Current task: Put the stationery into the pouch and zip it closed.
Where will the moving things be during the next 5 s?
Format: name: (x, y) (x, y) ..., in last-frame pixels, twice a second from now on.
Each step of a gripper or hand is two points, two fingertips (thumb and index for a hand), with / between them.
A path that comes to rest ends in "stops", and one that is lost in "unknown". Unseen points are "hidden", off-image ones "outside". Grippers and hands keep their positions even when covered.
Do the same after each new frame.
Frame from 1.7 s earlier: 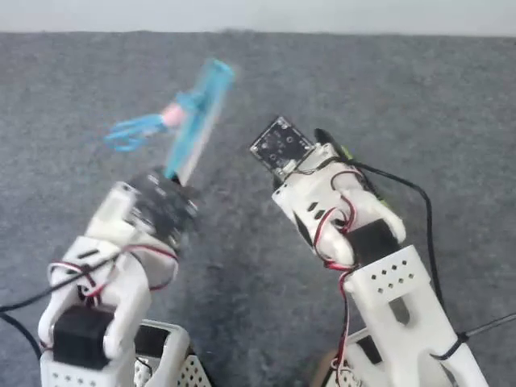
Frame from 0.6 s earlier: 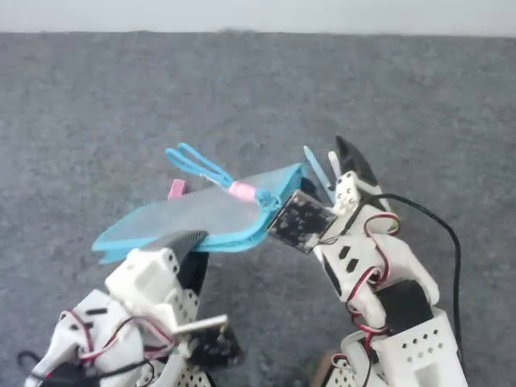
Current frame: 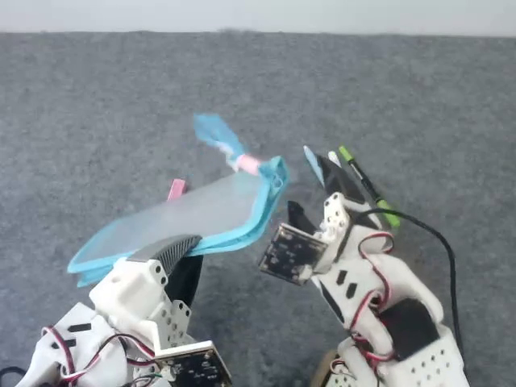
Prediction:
blue-trimmed mesh pouch: (185, 222) (180, 226) (184, 230) (182, 232) (178, 222) (221, 217) (253, 227) (259, 232) stops
left gripper: (202, 237)/(204, 244) (200, 244)/(201, 251) (206, 250)/(206, 258) (209, 256)/(209, 263) (204, 252)/(205, 263) (197, 234)/(227, 263) (173, 194)/(224, 216) (187, 191)/(242, 213) (220, 211)/(276, 237) (218, 213)/(273, 234) (214, 206)/(266, 220)
right gripper: (289, 201)/(316, 155) (282, 219)/(312, 164) (280, 217)/(308, 162) (278, 203)/(296, 168) (287, 190)/(292, 181) (309, 211)/(319, 201) (310, 245)/(325, 236) (313, 264)/(329, 255) (324, 265)/(339, 258) (315, 274)/(329, 264) (293, 306)/(298, 297)

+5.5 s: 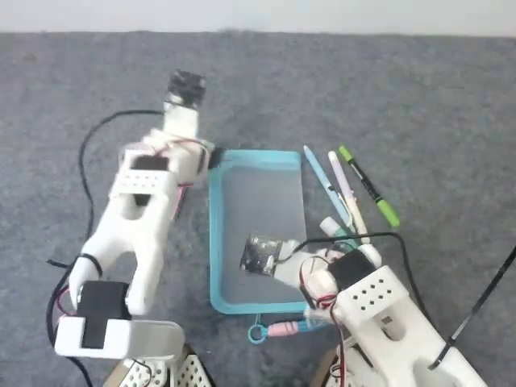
blue-trimmed mesh pouch: (259, 232) (259, 232) (259, 232) (259, 232) (255, 228) (253, 224) stops
left gripper: (175, 158)/(226, 156) (131, 131)/(181, 119) (112, 128)/(161, 112) (93, 125)/(140, 104) (88, 125)/(135, 102) (78, 131)/(124, 108) (88, 165)/(132, 149) (118, 214)/(160, 210) (119, 215)/(160, 212) (121, 219)/(160, 216) (123, 224)/(164, 225)
right gripper: (302, 300)/(308, 291) (298, 298)/(303, 290) (298, 297)/(303, 290) (298, 296)/(303, 289) (296, 280)/(302, 274) (303, 264)/(311, 258) (333, 256)/(342, 252) (373, 250)/(383, 248) (373, 253)/(383, 251) stops
human hand: outside outside outside outside outside outside outside outside outside (210, 286)/(223, 256) (294, 302)/(281, 302)

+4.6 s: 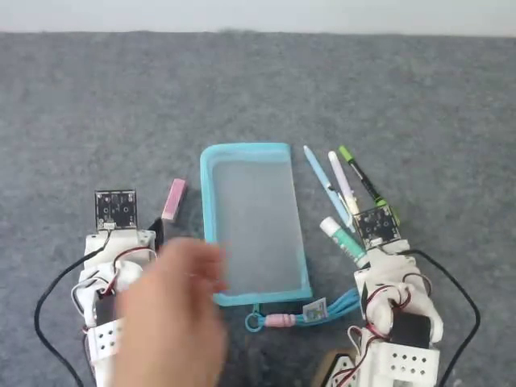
blue-trimmed mesh pouch: (253, 224) (252, 223) (249, 190) (247, 156) hidden hidden hidden hidden hidden hidden hidden
left gripper: (121, 219)/(160, 217) (123, 226)/(164, 227) (126, 234)/(168, 236) (128, 243)/(171, 246) stops
human hand: (210, 286)/(223, 256) (315, 306)/(295, 313) outside outside outside outside outside outside outside outside outside

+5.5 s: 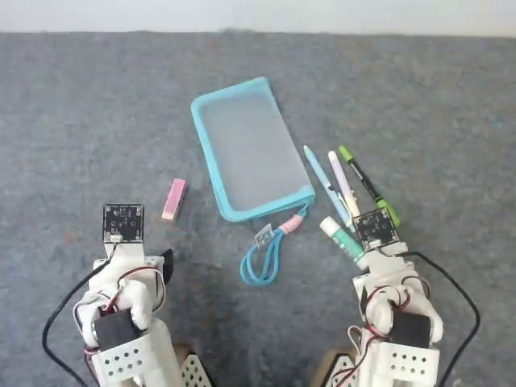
left gripper: (129, 245)/(172, 249) (129, 245)/(172, 249) (129, 245)/(172, 249) (129, 245)/(172, 249) (129, 245)/(172, 249) (129, 245)/(172, 249) (130, 246)/(171, 251) (129, 237)/(171, 239) (127, 225)/(171, 223) (119, 219)/(163, 211) (118, 219)/(161, 210)
right gripper: (372, 257)/(381, 255) (372, 257)/(381, 255) (372, 257)/(381, 255) (372, 256)/(381, 254) (373, 254)/(383, 252) (371, 242)/(383, 239) (345, 221)/(364, 212) (320, 214)/(344, 203) (297, 212)/(326, 200) (288, 209)/(318, 203) (289, 208)/(313, 207)

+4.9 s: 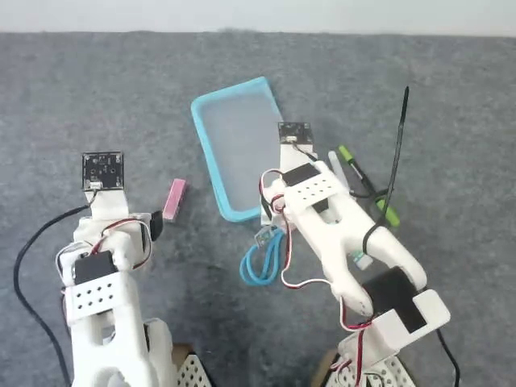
blue-trimmed mesh pouch: (252, 151) (252, 151) (251, 150) (251, 151) (252, 156) (254, 161) (252, 167) (258, 169) (233, 168) (208, 168) (214, 171)
left gripper: (118, 219)/(161, 210) (118, 219)/(161, 210) (119, 221)/(163, 214) (122, 212)/(168, 206) (127, 184)/(180, 181) (132, 156)/(192, 156) (167, 161)/(216, 164) (177, 171)/(226, 177) (178, 181)/(227, 188) (179, 191)/(228, 199) (136, 179)/(190, 182)
right gripper: (287, 208)/(315, 206) (298, 210)/(306, 210) (308, 206)/(316, 205) (313, 202)/(320, 199) (310, 196)/(316, 192) (306, 189)/(313, 185) (299, 192)/(306, 187) (294, 177)/(301, 172) (272, 191)/(278, 186) (249, 206)/(255, 200) (263, 223)/(269, 217)

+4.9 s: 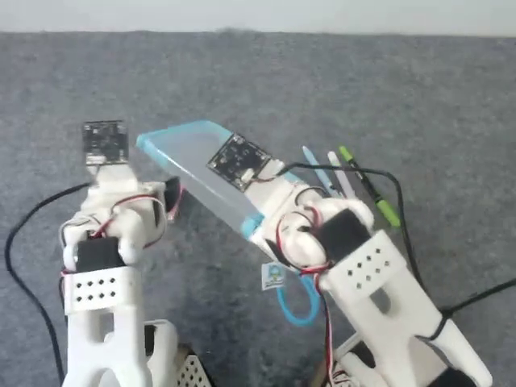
blue-trimmed mesh pouch: (213, 173) (216, 164) (211, 169) (211, 166) (208, 157) (232, 154) (245, 163) stops
left gripper: (127, 177)/(178, 176) (176, 184)/(239, 208) (201, 190)/(253, 227) (192, 185)/(243, 211) (181, 179)/(231, 200) (179, 195)/(224, 214) (211, 195)/(225, 204) (185, 188)/(204, 189) (142, 180)/(177, 175) (133, 178)/(172, 171) (133, 178)/(172, 171)
right gripper: (263, 227)/(268, 221) (266, 209)/(272, 203) (259, 215)/(265, 209) (260, 218)/(266, 212) (261, 219)/(270, 210) (249, 241)/(261, 222) (244, 255)/(257, 233) (239, 251)/(256, 233) (234, 243)/(255, 232) (234, 240)/(253, 233) (236, 238)/(251, 236)

